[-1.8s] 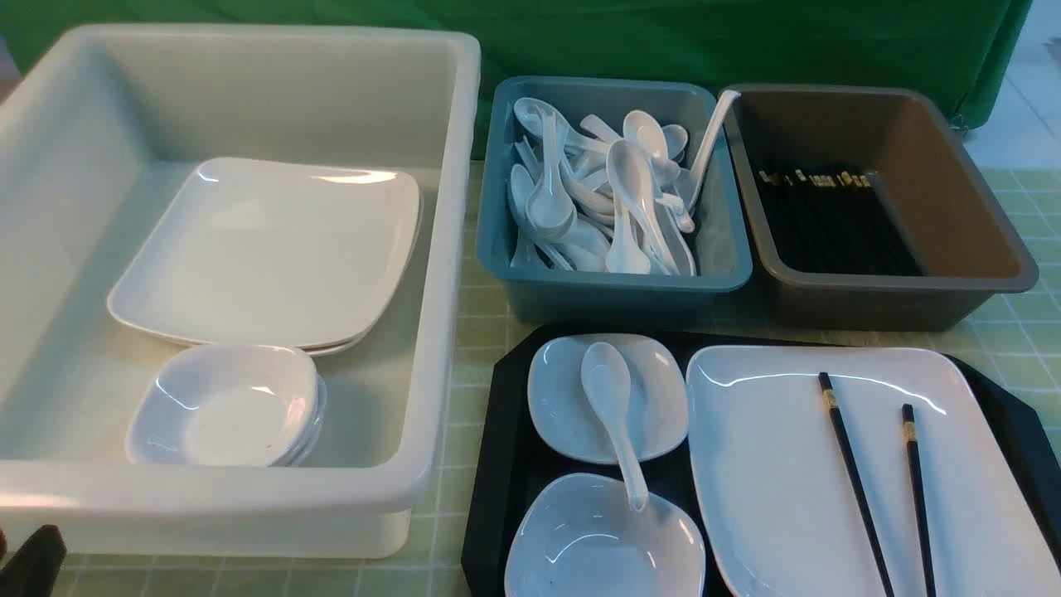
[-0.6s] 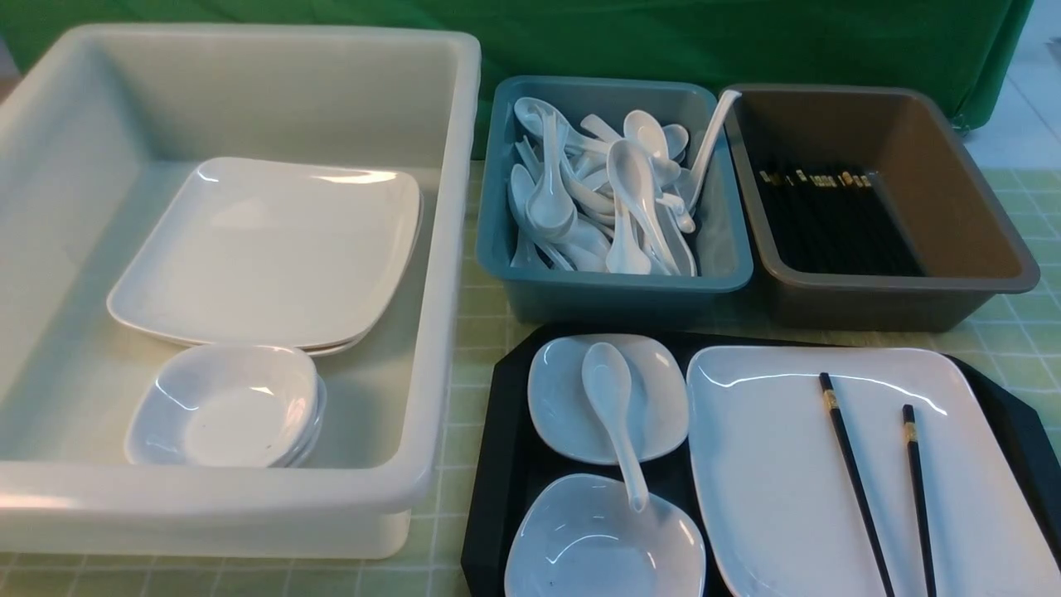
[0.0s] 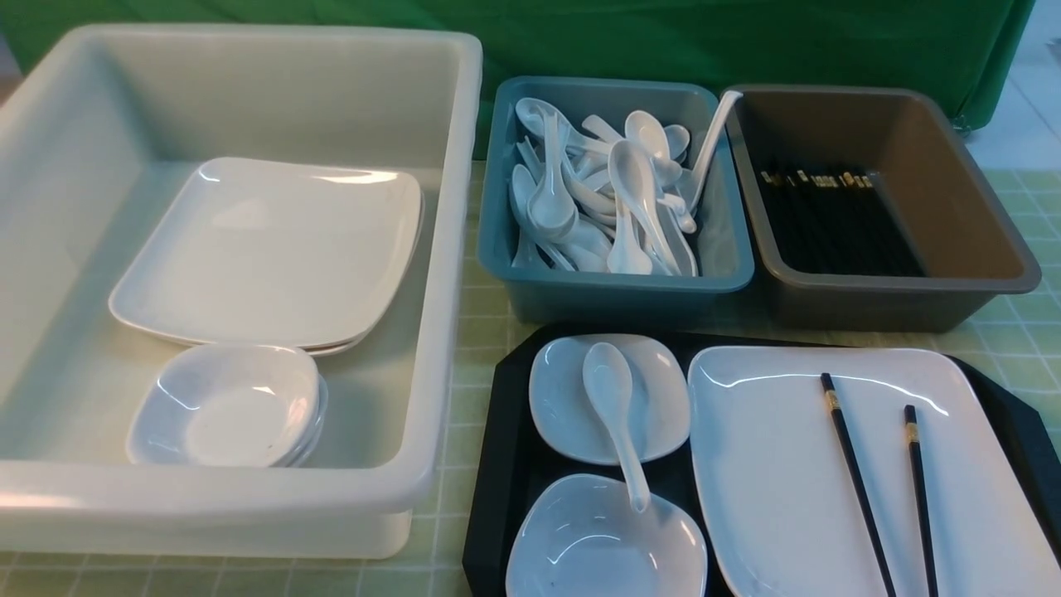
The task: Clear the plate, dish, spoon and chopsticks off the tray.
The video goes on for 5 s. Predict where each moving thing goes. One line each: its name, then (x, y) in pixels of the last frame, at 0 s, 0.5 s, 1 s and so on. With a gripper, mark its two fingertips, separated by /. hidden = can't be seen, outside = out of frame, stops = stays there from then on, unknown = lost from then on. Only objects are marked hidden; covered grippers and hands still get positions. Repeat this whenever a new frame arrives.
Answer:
black chopstick with gold band: (859, 489) (859, 489) (859, 489) (859, 489) (879, 489) (877, 484) (928, 383) (947, 116) (885, 128) (847, 181) (816, 224)
black chopstick with gold band: (920, 502) (920, 502) (920, 502) (920, 502) (912, 502) (890, 502) (947, 421) (950, 138) (884, 138) (852, 186) (827, 224)
robot's left gripper: outside (223, 353)/(223, 353) (431, 518)/(431, 518) (461, 504)/(461, 504) (515, 431)/(515, 431) (551, 429)/(551, 429) (602, 313)/(602, 313) (670, 144)/(670, 144) (663, 217)/(663, 217) (615, 355)/(616, 355) (633, 386)/(635, 387)
robot's right gripper: outside outside (956, 432)/(1000, 429) (848, 475)/(938, 484) (861, 484)/(908, 489) (859, 477)/(873, 478) (892, 350)/(907, 350) (934, 59)/(948, 61) (877, 85)/(890, 87) (877, 201)/(903, 202) (961, 240)/(963, 239)

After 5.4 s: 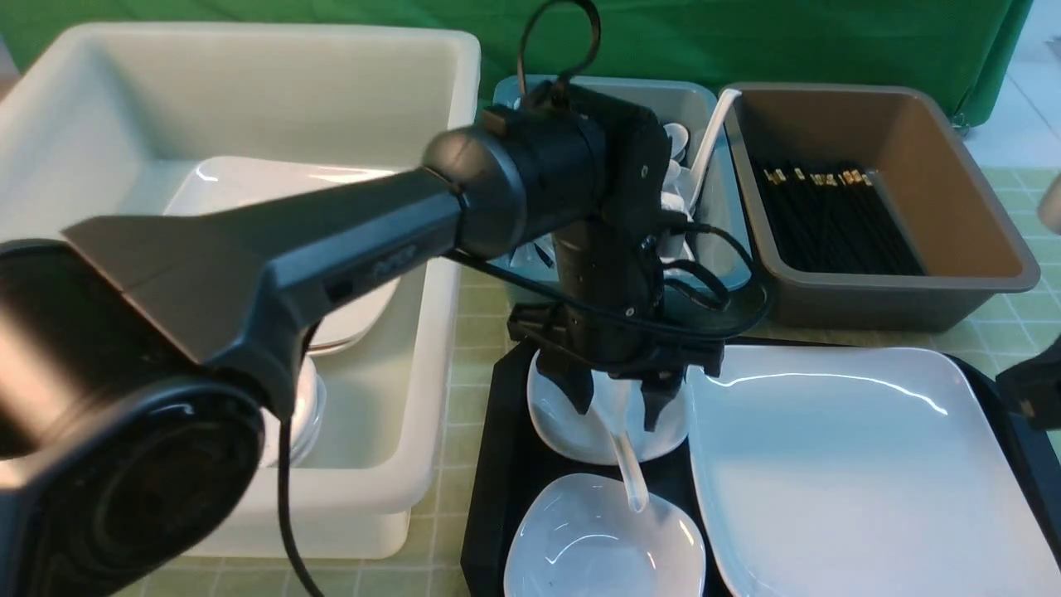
white soup spoon: (613, 415) (640, 300) (666, 186) (624, 143) (564, 197) hidden hidden hidden hidden (564, 197) (564, 197)
small white dish: (605, 549) (605, 549) (605, 549) (605, 549) (605, 549) (605, 549) (605, 549) (620, 551) (640, 486) (495, 321) (253, 281)
robot's left gripper: (600, 405)/(657, 416) (611, 438)/(627, 442) (673, 193)/(691, 197) (604, 129)/(624, 130) (567, 203)/(604, 209) (575, 423)/(588, 429) (533, 468)/(593, 504) (552, 509)/(601, 538) (606, 471)/(609, 472) (450, 188)/(453, 188) (155, 280)/(158, 279)
robot's right gripper: (1009, 391)/(1012, 391) (1042, 388)/(1044, 387) (985, 281)/(987, 281) (949, 129)/(951, 127) (923, 154)/(926, 152) (882, 232)/(885, 230) (881, 235)/(884, 232) (881, 235)/(884, 232) (880, 237)/(883, 235) (842, 127)/(844, 125) (497, 295)/(498, 292)

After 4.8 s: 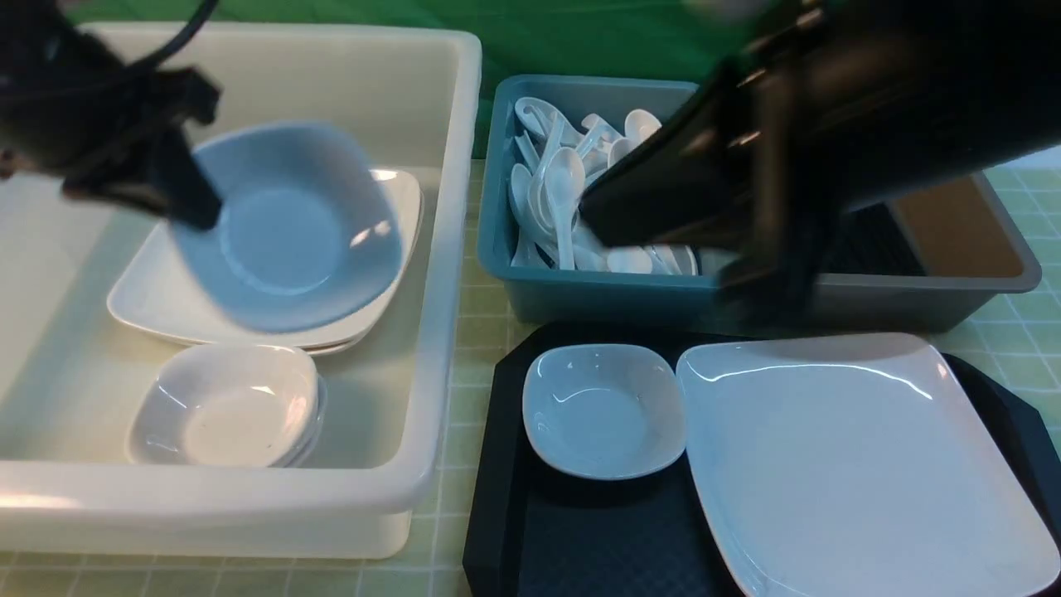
small white dish: (285, 226) (204, 363) (225, 398) stops
small white dish: (603, 411) (603, 411) (603, 411) (603, 411) (603, 411) (601, 409) (590, 361) (507, 219) (143, 277) (237, 391) (211, 398)
robot's left gripper: (220, 202)/(224, 201) (145, 333)/(150, 332) (47, 303)/(119, 306) (419, 267)/(422, 269) (649, 426)/(670, 468) (609, 445)/(632, 500) (629, 457)/(631, 461) (574, 146)/(577, 148) (205, 245)/(209, 245) (251, 332)/(277, 332) (227, 250)/(296, 247)
robot's right gripper: (600, 217)/(601, 215) (460, 339)/(462, 337) (475, 339)/(476, 336) (767, 248)/(769, 246) outside outside (1055, 321)/(1057, 321) (962, 223)/(963, 222) (510, 181)/(511, 180) (408, 186)/(409, 185) (672, 87)/(674, 86)

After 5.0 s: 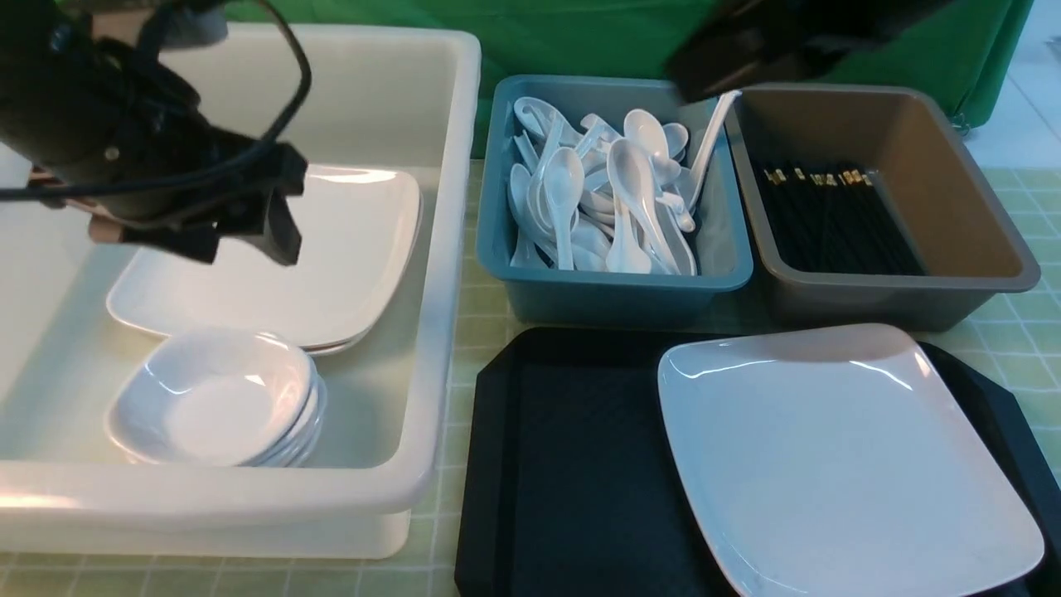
large white square plate: (846, 463) (846, 463) (846, 463) (850, 473) (824, 473) (686, 390) (461, 244) (236, 99) (222, 151) (261, 205) (264, 228)
robot's left gripper: (227, 250)/(296, 247) (603, 310)/(608, 310) (652, 348)/(717, 363) (670, 376)/(718, 387) (672, 384)/(685, 388) (672, 250)/(675, 251) outside outside (43, 156)/(45, 153) (105, 219)/(118, 206) (46, 221)/(102, 191)
robot's right gripper: (672, 87)/(674, 86) (1042, 248)/(1044, 247) outside outside outside outside (1057, 55)/(1059, 55) outside (460, 68)/(462, 66) (458, 63)/(460, 61) (492, 77)/(494, 75)

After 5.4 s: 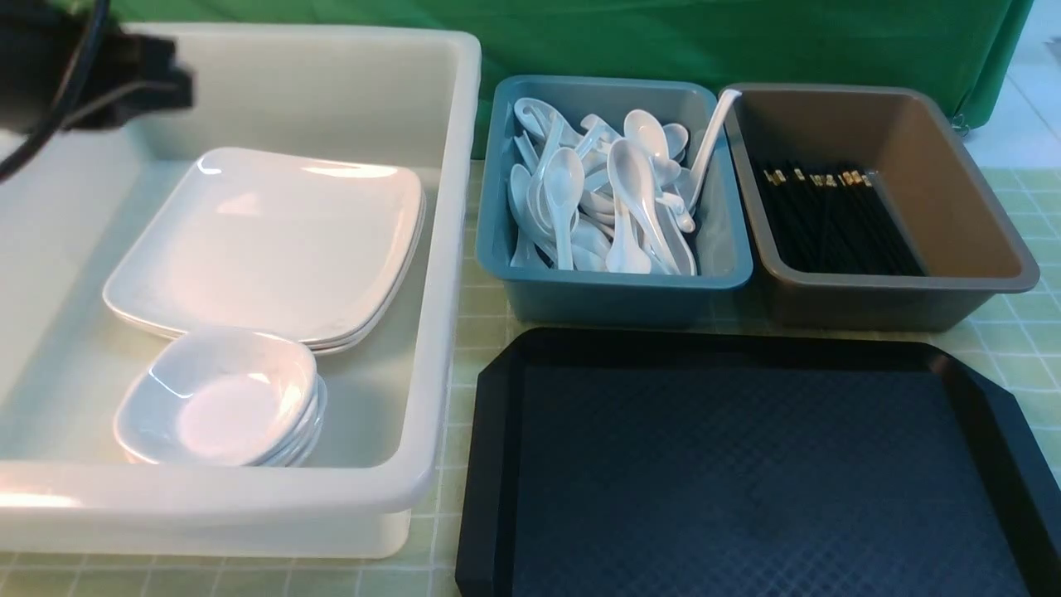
robot's left gripper: (189, 69)/(190, 69) (160, 201)/(160, 201) (174, 439)/(174, 439) (143, 429)/(144, 429) (59, 445)/(59, 445) (17, 547)/(18, 547) stops

